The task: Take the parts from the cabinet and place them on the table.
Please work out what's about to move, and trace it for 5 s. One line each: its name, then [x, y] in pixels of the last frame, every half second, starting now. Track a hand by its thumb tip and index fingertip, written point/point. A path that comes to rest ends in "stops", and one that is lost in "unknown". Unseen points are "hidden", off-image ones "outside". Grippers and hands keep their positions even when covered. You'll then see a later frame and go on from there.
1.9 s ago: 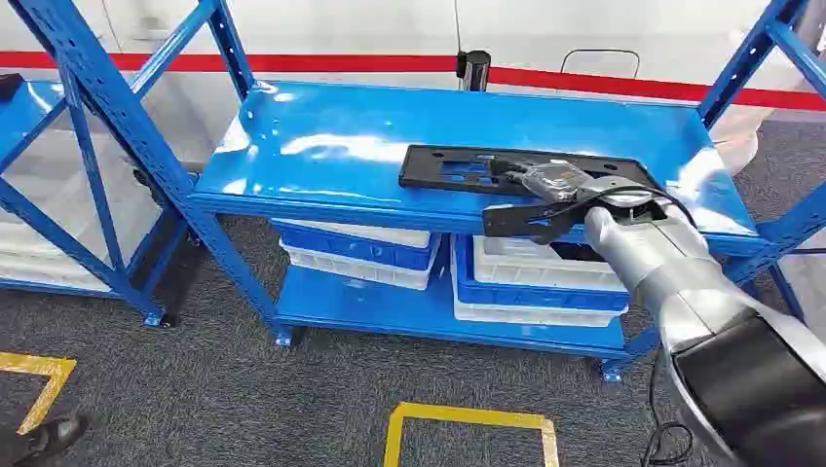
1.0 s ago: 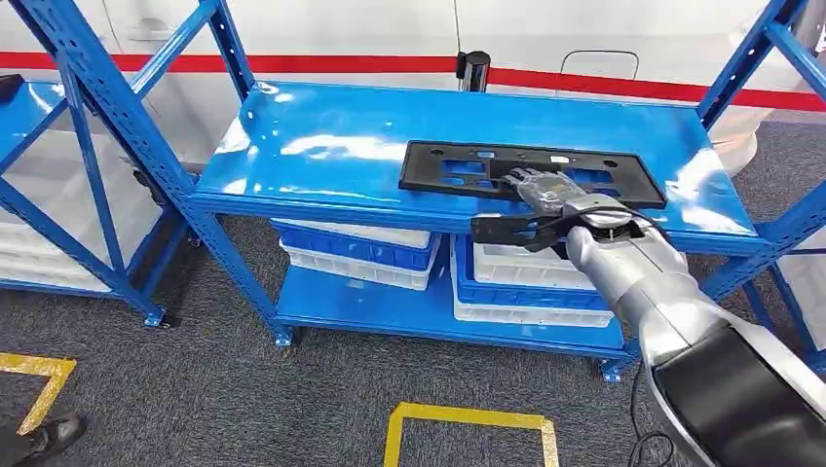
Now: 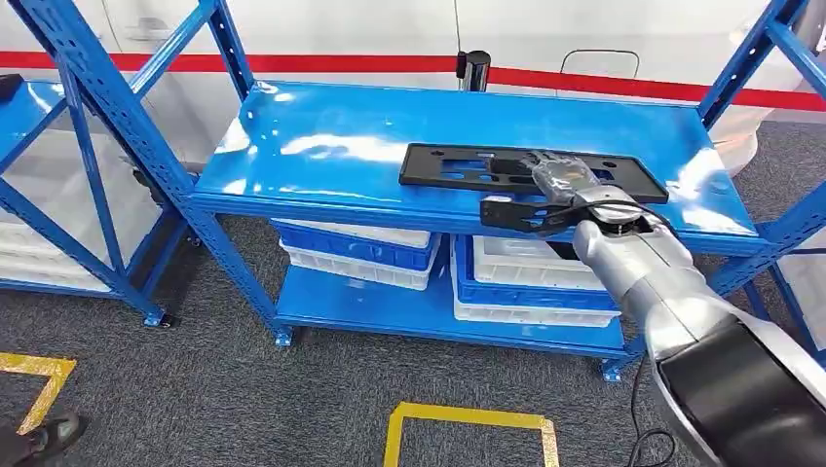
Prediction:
right robot hand: [532, 179]/[521, 161] [539, 181]/[529, 164] [543, 184]/[533, 169] [551, 187]/[542, 172] [562, 183]/[554, 165] [571, 174]/[566, 151] [577, 169]/[575, 146] [573, 181]/[569, 163] [574, 180]/[572, 161] [582, 173]/[579, 149] [581, 178]/[579, 157]

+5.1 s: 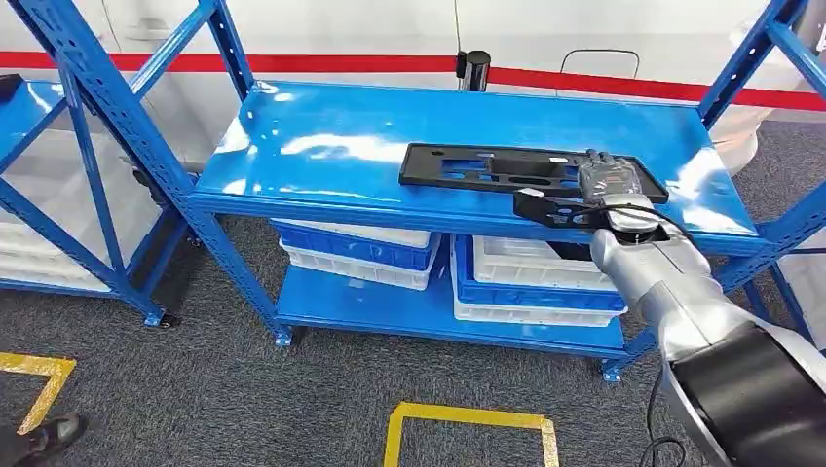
black plastic license plate bracket: [530, 173] [537, 178] [524, 170] [500, 120] [476, 44] [478, 50] [477, 85] [474, 105] [472, 125] [474, 134] [478, 136]
right robot hand: [581, 179]/[578, 160] [580, 183]/[578, 168] [570, 180]/[565, 163] [561, 132]/[553, 111] [560, 56]/[550, 35] [567, 68]/[555, 49] [565, 107]/[552, 88] [559, 125]/[546, 107] [554, 144]/[539, 126] [554, 152]/[539, 135] [558, 153]/[543, 136]

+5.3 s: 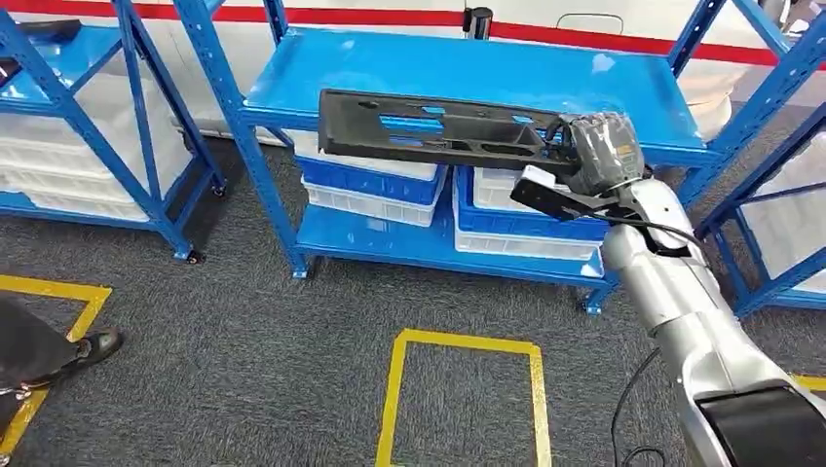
black plastic license plate bracket: [480, 137] [483, 141] [486, 145] [487, 150] [481, 148] [473, 139] [474, 134] [476, 137] [470, 145] [464, 149] [467, 151]
right robot hand: [560, 154]/[546, 137] [563, 157]/[548, 141] [565, 160]/[551, 145] [564, 165]/[550, 149] [557, 162]/[544, 145] [549, 151]/[535, 135] [550, 146]/[536, 131] [551, 146]/[537, 132] [544, 150]/[530, 136] stops

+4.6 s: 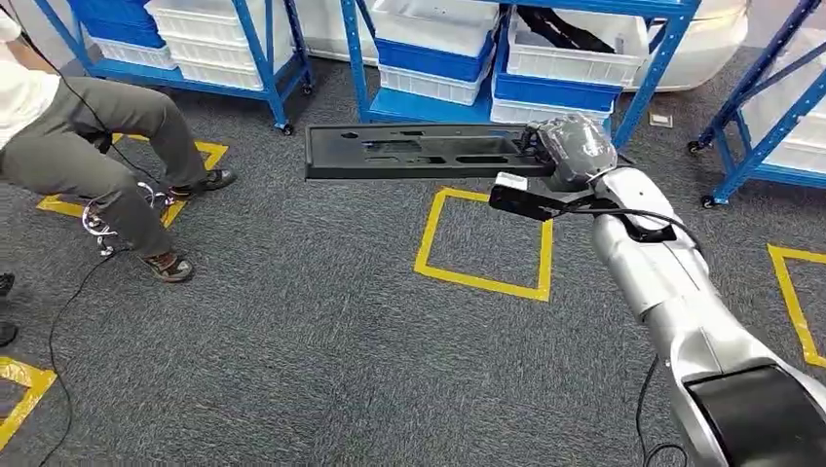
black plastic license plate bracket: [463, 150] [468, 152] [465, 155] [438, 161] [416, 168] [408, 175] [415, 180] [410, 178] stops
right robot hand: [538, 156]/[524, 141] [542, 156]/[528, 141] [540, 157]/[525, 142] [515, 163]/[500, 147] [496, 169]/[481, 153] [490, 174]/[475, 157] [496, 178]/[482, 162] [493, 174]/[478, 157] [490, 173]/[476, 156] stops

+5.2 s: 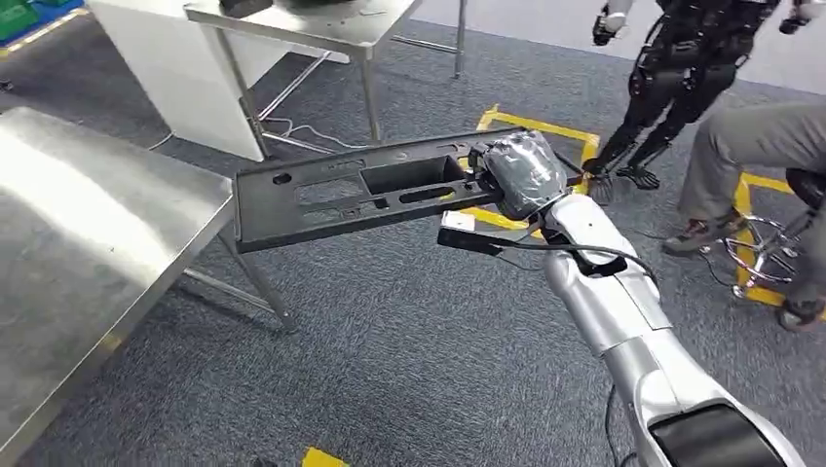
black plastic license plate bracket: [407, 182] [382, 189] [358, 196] [343, 201] [357, 203] [408, 195] [420, 190] [414, 196] [407, 199] [403, 197] [400, 196]
right robot hand: [485, 179]/[471, 163] [461, 183]/[448, 167] [437, 186]/[424, 171] [425, 184]/[412, 169] [435, 187]/[422, 172] [480, 188]/[467, 172] [489, 184]/[476, 167] [483, 187]/[470, 170] [477, 189]/[464, 172] [474, 188]/[461, 171] [470, 187]/[457, 170]

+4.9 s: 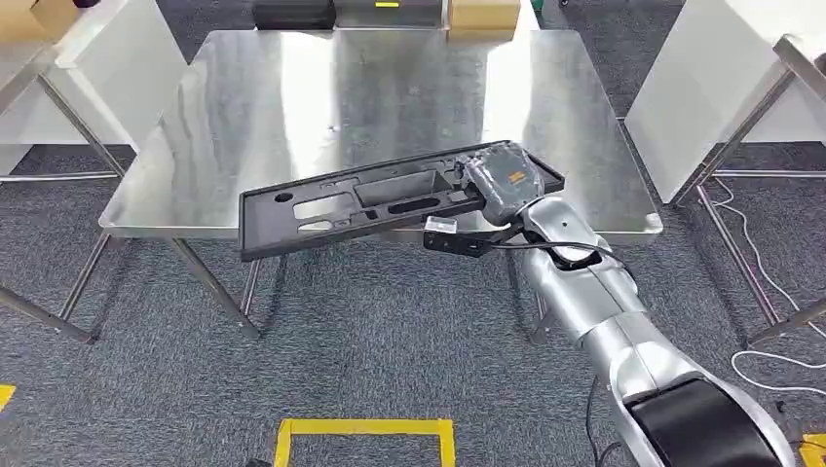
black plastic license plate bracket: [400, 196] [402, 197] [412, 195] [411, 197] [419, 202] [437, 193] [503, 172] [523, 171] [518, 183] [508, 200] [501, 209]
right robot hand: [471, 187]/[458, 170] [470, 186]/[457, 169] [478, 187]/[465, 170] [476, 188]/[463, 171] [481, 192]/[468, 175] [497, 188]/[485, 171] [557, 181]/[551, 161] [576, 183]/[570, 162] [575, 183]/[570, 152] [573, 181]/[567, 132] [573, 181]/[567, 133]

